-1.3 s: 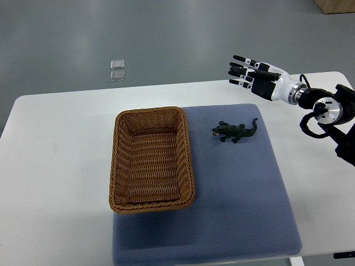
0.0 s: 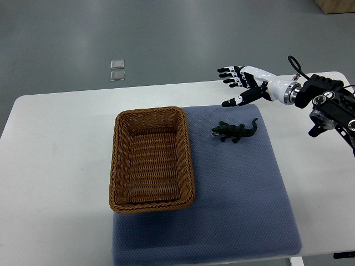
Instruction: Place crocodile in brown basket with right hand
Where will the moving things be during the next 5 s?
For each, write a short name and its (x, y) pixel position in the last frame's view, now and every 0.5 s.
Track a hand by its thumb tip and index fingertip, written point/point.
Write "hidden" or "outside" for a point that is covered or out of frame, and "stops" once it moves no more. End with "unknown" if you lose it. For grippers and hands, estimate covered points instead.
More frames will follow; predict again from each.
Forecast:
dark green toy crocodile: (235, 131) (235, 131) (235, 131) (235, 131) (235, 131) (234, 128) (233, 123) (230, 116) (209, 100) (159, 128) (134, 151)
white and black robot hand: (222, 104)/(218, 70) (232, 119)/(216, 90) (241, 135)/(214, 110) (239, 135)/(214, 114) (237, 136)/(214, 117) (236, 133)/(215, 117) (237, 130)/(216, 115) (235, 123)/(215, 110) (217, 108)/(194, 94) (169, 133)/(143, 123) (144, 154)/(115, 147)

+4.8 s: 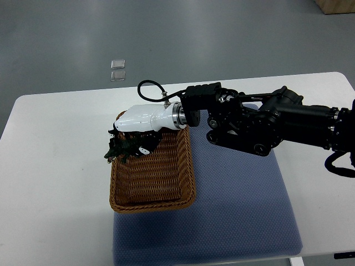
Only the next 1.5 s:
dark green toy crocodile: (130, 147) (140, 156) (148, 162) (148, 162)
white and black robot hand: (140, 150)/(112, 143) (149, 160)/(120, 152) (151, 145)/(117, 111) (181, 100)/(173, 68)

